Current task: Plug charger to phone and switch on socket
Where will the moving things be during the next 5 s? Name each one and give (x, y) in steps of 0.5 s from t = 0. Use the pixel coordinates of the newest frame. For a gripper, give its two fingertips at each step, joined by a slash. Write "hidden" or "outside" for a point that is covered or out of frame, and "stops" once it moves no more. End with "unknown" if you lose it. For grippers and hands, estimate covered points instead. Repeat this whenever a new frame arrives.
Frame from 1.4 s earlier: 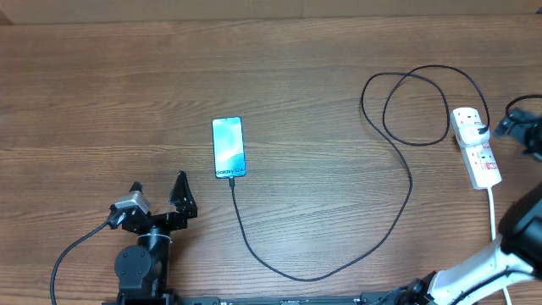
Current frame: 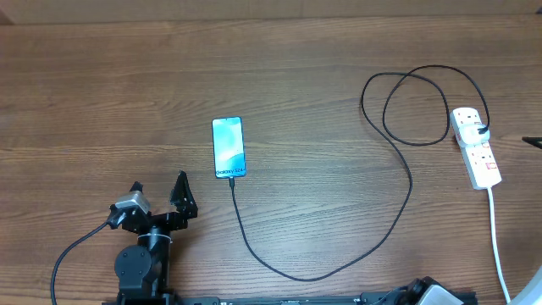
robot's right gripper: outside (505, 73)/outside (423, 102)/(473, 109) (380, 158)/(418, 164) (369, 175)/(405, 178) (367, 175)/(402, 176) (367, 181)/(402, 182) (369, 184)/(405, 185) (374, 178)/(412, 174) (377, 176)/(417, 167) (377, 176)/(417, 167)

